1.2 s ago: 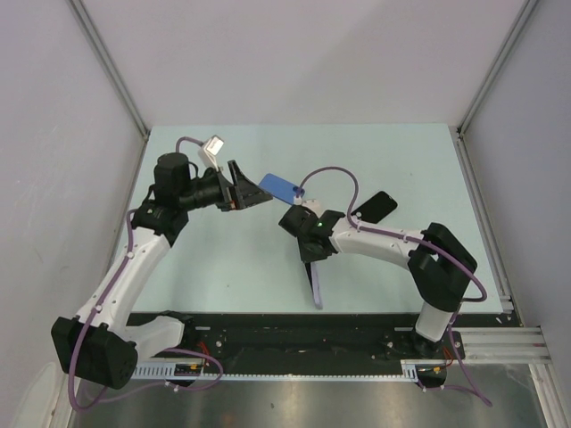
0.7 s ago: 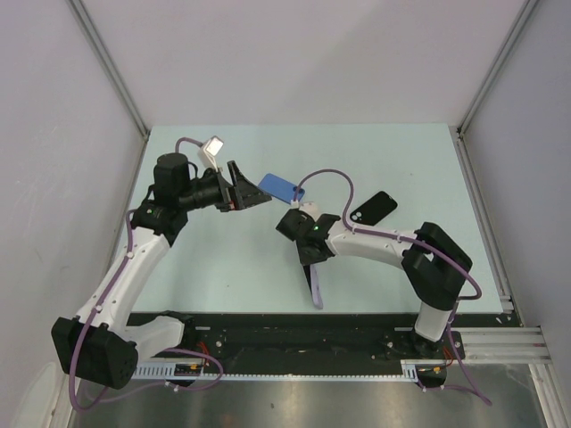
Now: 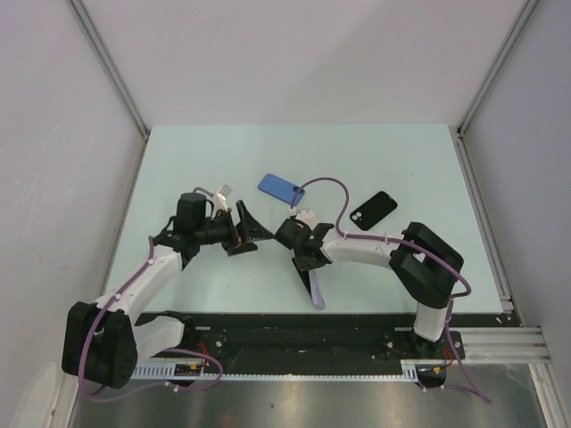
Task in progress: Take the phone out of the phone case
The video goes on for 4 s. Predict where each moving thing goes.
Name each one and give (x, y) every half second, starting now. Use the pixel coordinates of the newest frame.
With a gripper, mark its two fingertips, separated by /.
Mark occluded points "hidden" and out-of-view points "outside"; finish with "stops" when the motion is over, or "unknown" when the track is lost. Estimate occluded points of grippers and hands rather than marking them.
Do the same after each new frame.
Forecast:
lavender phone case: (315, 282) (317, 283) (319, 283) (321, 284) (327, 270) (334, 255) (371, 253) (406, 268) (421, 277)
robot's left gripper: (258, 247)/(273, 236) (276, 270)/(290, 252) (288, 266)/(301, 244) (297, 268)/(309, 250) (296, 271)/(306, 259) (297, 255)/(309, 240) (274, 229)/(289, 215) (253, 224)/(271, 212) (223, 214)/(244, 205)
robot's right gripper: (311, 270)/(313, 269) (311, 268)/(314, 268) (314, 267)/(317, 267) (318, 267)/(321, 267) (334, 255)/(336, 255) (336, 235)/(339, 235) (377, 232)/(380, 233) (407, 227)/(435, 244) (417, 218)/(444, 239)

